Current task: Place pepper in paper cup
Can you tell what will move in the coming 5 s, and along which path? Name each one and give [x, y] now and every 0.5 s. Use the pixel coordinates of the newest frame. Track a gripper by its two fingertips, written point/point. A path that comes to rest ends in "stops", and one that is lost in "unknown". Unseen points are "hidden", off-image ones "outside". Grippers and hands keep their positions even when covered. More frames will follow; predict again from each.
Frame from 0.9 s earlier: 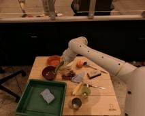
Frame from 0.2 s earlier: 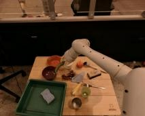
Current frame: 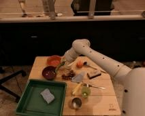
green pepper: [60, 66] [60, 62] [61, 59] [61, 59] [62, 59] [62, 59] [63, 60] [64, 60] stops
robot's right gripper: [63, 64]/[62, 63] [63, 61]/[63, 60] [64, 57]/[63, 57] [65, 57]/[64, 57] [65, 58]/[65, 57] [65, 59]/[65, 58] [65, 59]/[65, 59] [66, 60]/[66, 59] [67, 60]/[67, 59] [66, 60]/[66, 59] [67, 63]/[66, 56]

